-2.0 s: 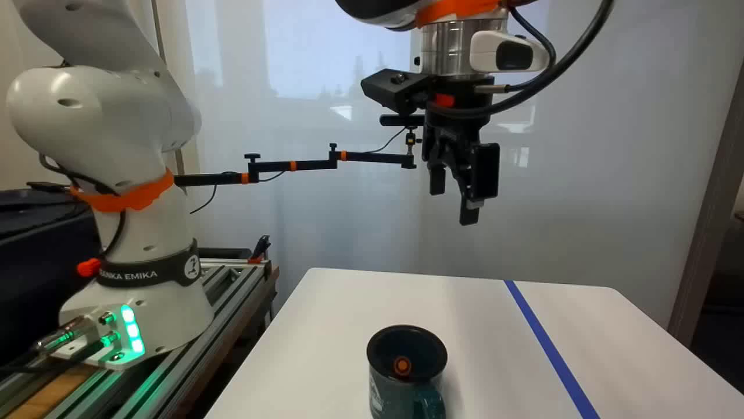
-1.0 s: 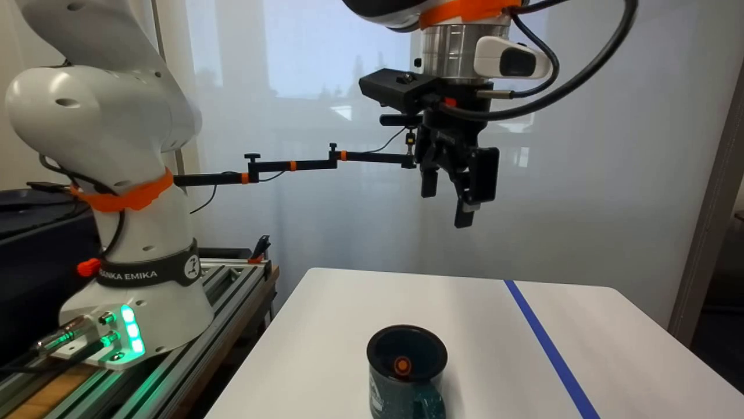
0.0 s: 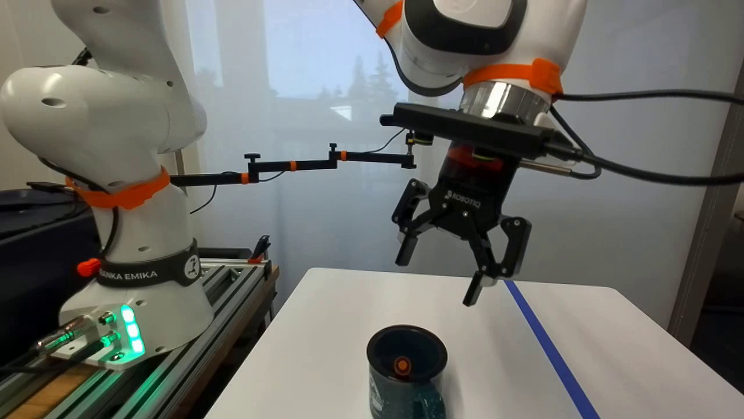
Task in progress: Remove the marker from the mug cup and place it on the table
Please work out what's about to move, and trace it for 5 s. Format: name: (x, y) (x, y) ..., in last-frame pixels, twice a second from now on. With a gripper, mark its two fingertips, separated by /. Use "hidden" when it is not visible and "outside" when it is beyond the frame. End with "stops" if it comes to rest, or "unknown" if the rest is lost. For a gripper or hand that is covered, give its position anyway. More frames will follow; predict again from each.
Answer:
gripper: (467, 305)/(403, 268) (470, 334)/(407, 297) (446, 348)/(388, 307) (422, 359)/(369, 315) (416, 371)/(364, 323) (411, 381)/(362, 333) (408, 381)/(364, 337) (409, 381)/(372, 345) (409, 377)/(387, 356) (406, 371)/(395, 361) (409, 361)/(398, 351)

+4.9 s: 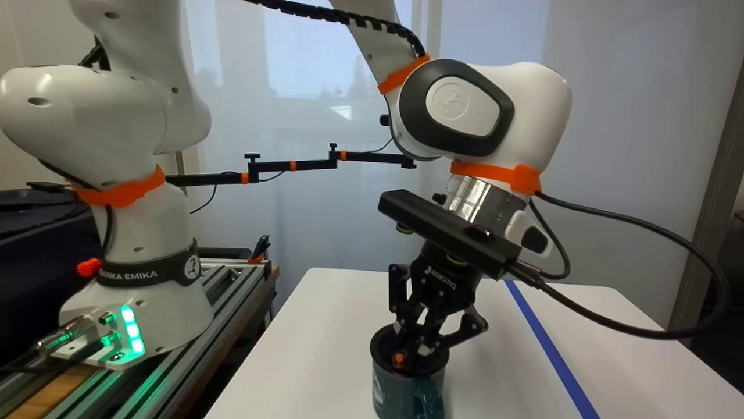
orange-capped marker: (400, 370) (416, 311) (457, 313) (500, 396) hidden hidden hidden hidden hidden hidden hidden
gripper: (408, 367)/(397, 357) (426, 288)/(415, 280) (454, 279)/(441, 270) (516, 373)/(498, 358) outside outside outside outside outside/(473, 395) (531, 346)/(477, 298) (475, 278)/(443, 247)

